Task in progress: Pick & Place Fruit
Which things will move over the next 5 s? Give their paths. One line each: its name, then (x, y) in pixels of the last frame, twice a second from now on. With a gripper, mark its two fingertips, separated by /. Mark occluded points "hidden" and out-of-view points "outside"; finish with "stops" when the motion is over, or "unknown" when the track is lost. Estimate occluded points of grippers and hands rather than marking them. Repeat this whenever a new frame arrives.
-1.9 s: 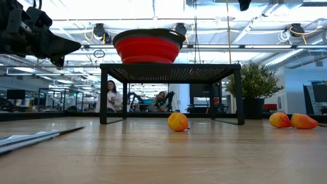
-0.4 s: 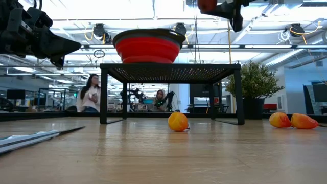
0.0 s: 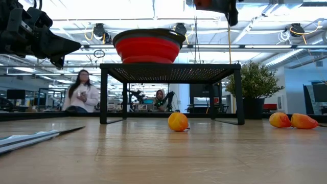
red-orange pear: (203, 2) (192, 4) (182, 14) (174, 13) (169, 13) (166, 12) (165, 10) (165, 8) (165, 6) (165, 4) (164, 3)
robot's left gripper: (80, 48)/(79, 47) (80, 48)/(79, 47) (80, 48)/(79, 47) (80, 33)/(80, 32) (78, 12)/(77, 10) (80, 12)/outside outside outside outside outside outside
robot's right gripper: (193, 1)/(196, 14) (183, 6)/(187, 16) (175, 17)/(178, 25) (168, 17)/(171, 25) (161, 18)/(165, 26) (159, 13)/(162, 21) (159, 12)/(162, 20) (158, 10)/(161, 19) (158, 1)/(159, 12) (159, 3)/(160, 14) (158, 3)/(159, 13)

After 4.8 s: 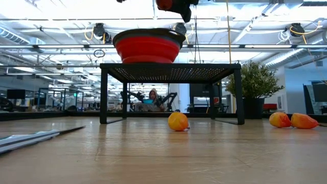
red-orange pear: (165, 3) (164, 2) (163, 2) (162, 2) (162, 1) (159, 2) (156, 3) (155, 4) (155, 5) stops
robot's left gripper: outside (148, 3)/outside (156, 11)/outside (162, 14)/outside (163, 12)/outside (163, 9)/outside (163, 10)/outside (162, 12)/outside stops
robot's right gripper: (158, 2)/(159, 13) (157, 4)/(159, 13) (156, 1)/(158, 10) (156, 2)/(158, 11) (156, 0)/(158, 10) outside/(156, 7) (149, 2)/(152, 12) (149, 1)/(151, 12) (149, 2)/(152, 13) stops

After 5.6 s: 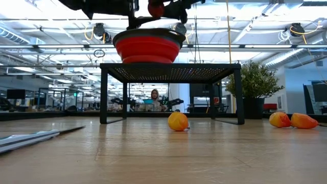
red-orange pear: (156, 9) (154, 15) (151, 22) (148, 28) (146, 20) hidden hidden hidden hidden hidden hidden
robot's left gripper: (160, 17)/outside (158, 23)/(159, 7) (154, 31)/(156, 17) (151, 38)/(154, 24) (148, 26)/(149, 14) (143, 36)/(145, 27) (144, 34)/(145, 28) (145, 32)/(145, 29) (145, 35)/(145, 32) (146, 37)/(145, 33) (144, 40)/(144, 36)
robot's right gripper: (151, 9)/(155, 20) (152, 14)/(158, 25) (157, 23)/(162, 32) (168, 14)/(172, 23) (170, 13)/(171, 17) (174, 15)/(174, 15) (191, 6)/(191, 6) (213, 10)/(213, 10) (220, 13)/(220, 13) (231, 22)/(231, 22) (240, 23)/(240, 23)

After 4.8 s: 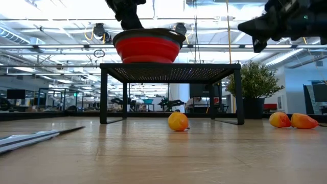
robot's left gripper: (144, 38)/(143, 34) (146, 45)/(147, 42) (147, 50)/(148, 47) (147, 51)/(148, 46) (140, 30)/(142, 25) (123, 5)/(123, 0) outside (108, 2)/outside (92, 11)/(90, 6) (89, 18)/(86, 13) (89, 21)/(86, 16)
robot's right gripper: (237, 33)/(237, 33) (241, 23)/(241, 23) (241, 24)/(241, 24) (241, 24)/(241, 24) (241, 24)/(241, 24) (241, 24)/(241, 24) (241, 24)/(241, 24) (242, 28)/(242, 28) (245, 31)/(245, 31) (261, 33)/(261, 33) (281, 35)/(281, 35)

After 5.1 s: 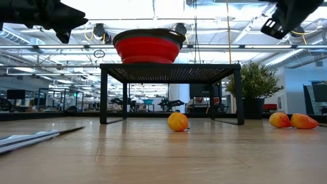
red-orange pear: (304, 121) (304, 121) (304, 121) (304, 121) (304, 121) (304, 121) (304, 121) (304, 121) (312, 115) (319, 76) (292, 8)
robot's right gripper: (285, 41)/(285, 41) (314, 65)/(314, 65) (317, 64)/(315, 67) (306, 66)/(302, 74) (302, 95)/(299, 102) (301, 116)/(295, 122) (301, 130)/(294, 132) (303, 135)/(298, 136) (316, 132)/(311, 134) outside outside/(265, 13)

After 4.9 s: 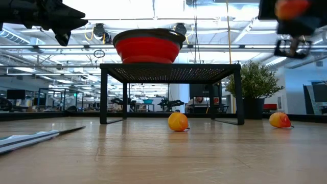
robot's left gripper: (88, 22)/(86, 17) (88, 23)/(86, 17) (88, 22)/(86, 16) (88, 22)/(86, 15) (88, 23)/(87, 15) (90, 11)/(88, 4) outside outside outside outside outside
robot's right gripper: (283, 11)/(279, 26) outside outside outside outside outside outside outside outside outside outside

